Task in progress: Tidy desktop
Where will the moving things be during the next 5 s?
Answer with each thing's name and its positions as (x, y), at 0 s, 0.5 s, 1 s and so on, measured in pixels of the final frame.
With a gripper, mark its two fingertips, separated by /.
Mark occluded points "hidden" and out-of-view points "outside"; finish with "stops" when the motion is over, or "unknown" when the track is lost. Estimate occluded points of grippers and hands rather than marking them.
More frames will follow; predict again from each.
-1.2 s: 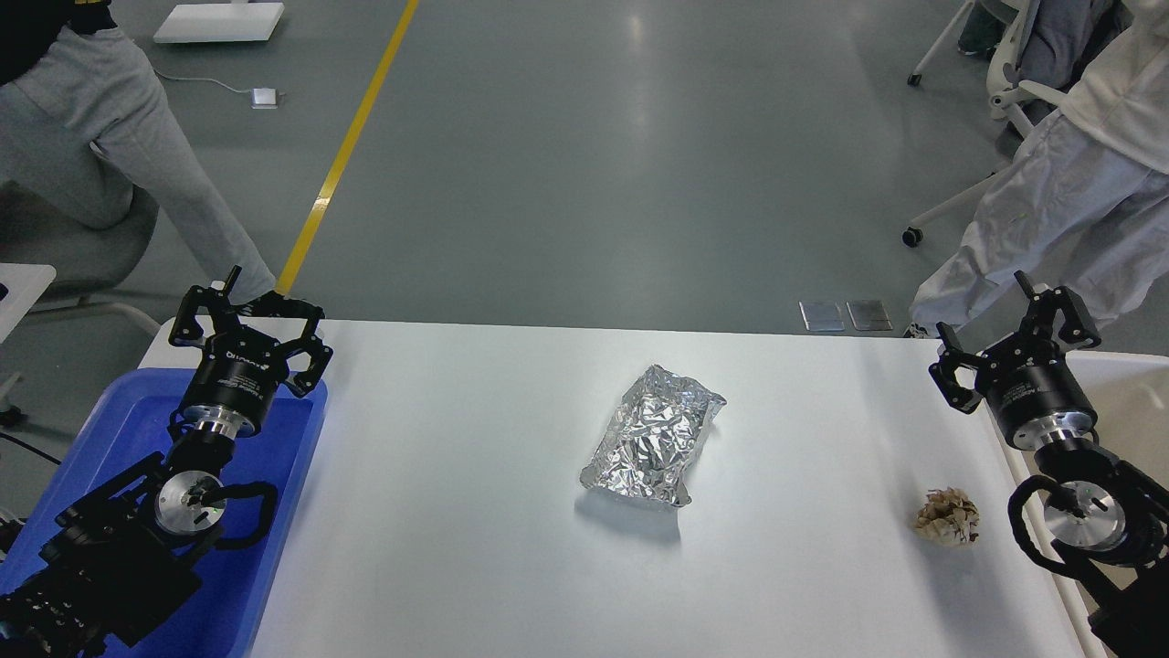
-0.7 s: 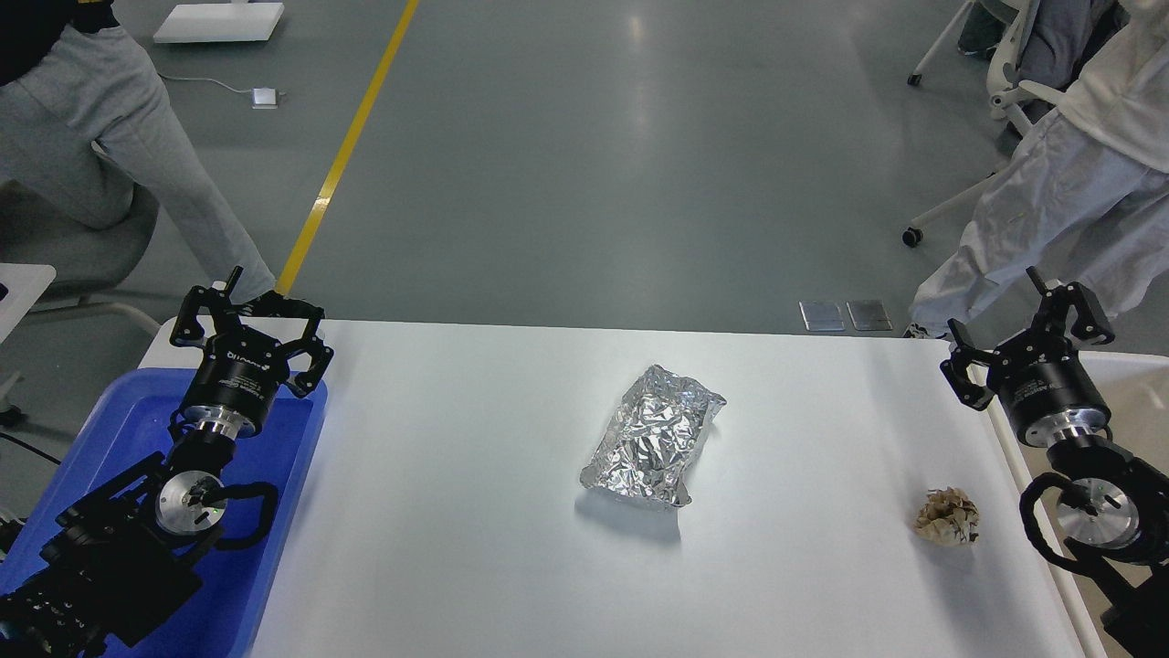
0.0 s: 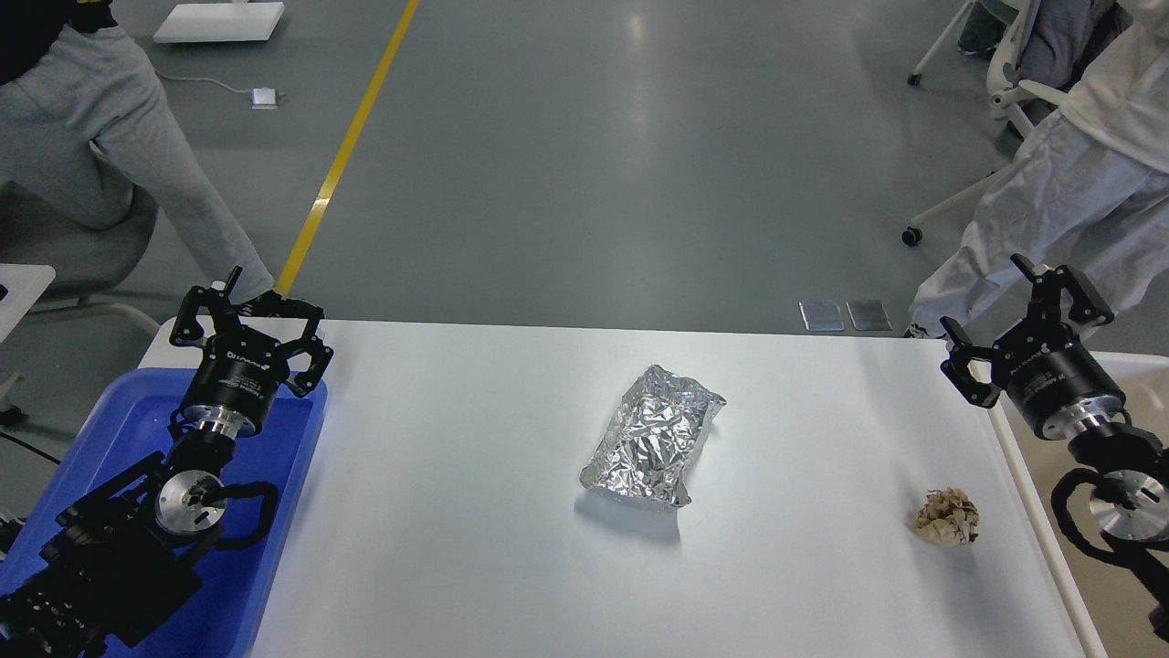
crumpled aluminum foil tray: (652, 437) (652, 437) (652, 437) (652, 437) (652, 437) (651, 436) (637, 436) (615, 434) (617, 421) (663, 335) (726, 263)
robot's right gripper: (1029, 255)/(961, 310) (908, 255)/(882, 325) (759, 347)/(798, 393) (682, 404)/(740, 432) (641, 414)/(700, 439) (630, 419)/(688, 441) (652, 436)/(652, 436) (649, 438)/(649, 438) (652, 412)/(652, 412) (709, 307)/(709, 307) (749, 232)/(749, 232)

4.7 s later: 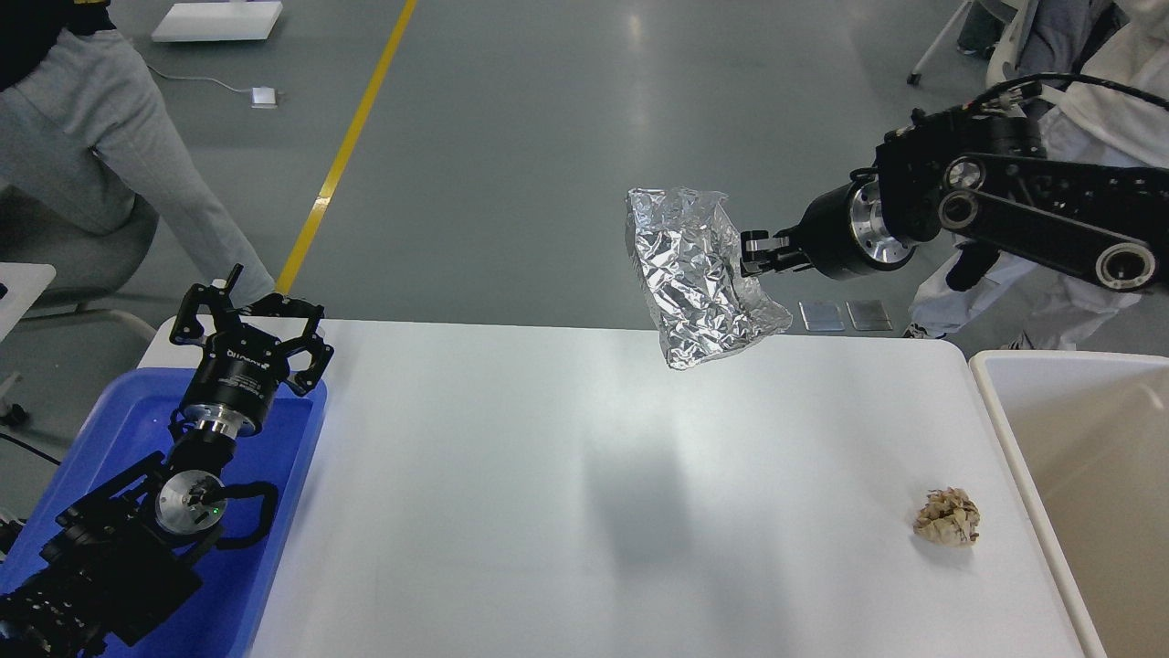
crumpled aluminum foil tray: (696, 276) (751, 252) (883, 236) (1044, 262) (1142, 367) (1139, 420) (1137, 473) hidden hidden hidden hidden
robot's right gripper: (728, 261)/(728, 261) (772, 224)/(772, 224) (915, 220)/(915, 220) (1103, 276)/(1103, 276) outside outside outside outside outside outside outside/(1131, 423)

